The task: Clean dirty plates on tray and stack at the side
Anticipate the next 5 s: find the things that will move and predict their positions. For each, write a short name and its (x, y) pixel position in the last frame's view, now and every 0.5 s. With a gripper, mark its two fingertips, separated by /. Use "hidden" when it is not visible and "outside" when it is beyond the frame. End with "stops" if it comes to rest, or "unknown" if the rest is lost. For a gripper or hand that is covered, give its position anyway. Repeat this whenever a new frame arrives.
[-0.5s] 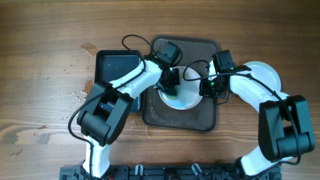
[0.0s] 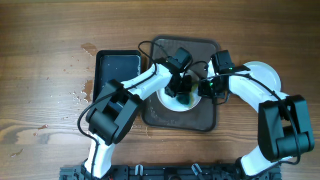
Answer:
white plate: (179, 90) (179, 90) (179, 90) (179, 90) (180, 90) (182, 85) (185, 79) (138, 56) (122, 57) (124, 59) (132, 55)
green and yellow sponge: (186, 93) (177, 92) (168, 91) (173, 89) (173, 88) (146, 91) (118, 94) (113, 95) hidden hidden hidden
robot's left gripper: (186, 94)/(186, 94) (178, 84)/(178, 84) (178, 94)/(178, 94) (183, 81)/(183, 81) (172, 83)/(172, 83) (146, 79)/(146, 79) (102, 98)/(117, 91) (44, 100)/(62, 75) stops
robot's right gripper: (201, 94)/(201, 94) (201, 95)/(201, 95) (200, 95)/(200, 95) (201, 94)/(201, 94) (200, 94)/(201, 94) (201, 94)/(201, 94) (209, 89)/(209, 89) (157, 51)/(157, 51) (137, 49)/(138, 49) (135, 51)/(135, 50) (134, 50)/(134, 50)

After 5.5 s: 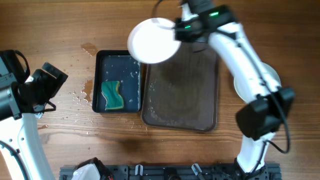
white plate: (154, 40) (258, 75) (258, 83) stops
robot's left gripper: (45, 100)/(62, 75) (45, 100)/(62, 75) (45, 100)/(62, 75) (45, 100)/(62, 75) (45, 100)/(62, 75) (45, 100)/(62, 75) (45, 100)/(62, 75) (60, 95)/(83, 74) (74, 92)/(99, 75) (67, 75)/(92, 60) (78, 90)/(104, 90)
robot's right gripper: (176, 36)/(177, 36) (278, 89)/(278, 89) (238, 83)/(251, 87) (234, 92)/(262, 86) (227, 98)/(251, 98) (225, 93)/(250, 91) stops

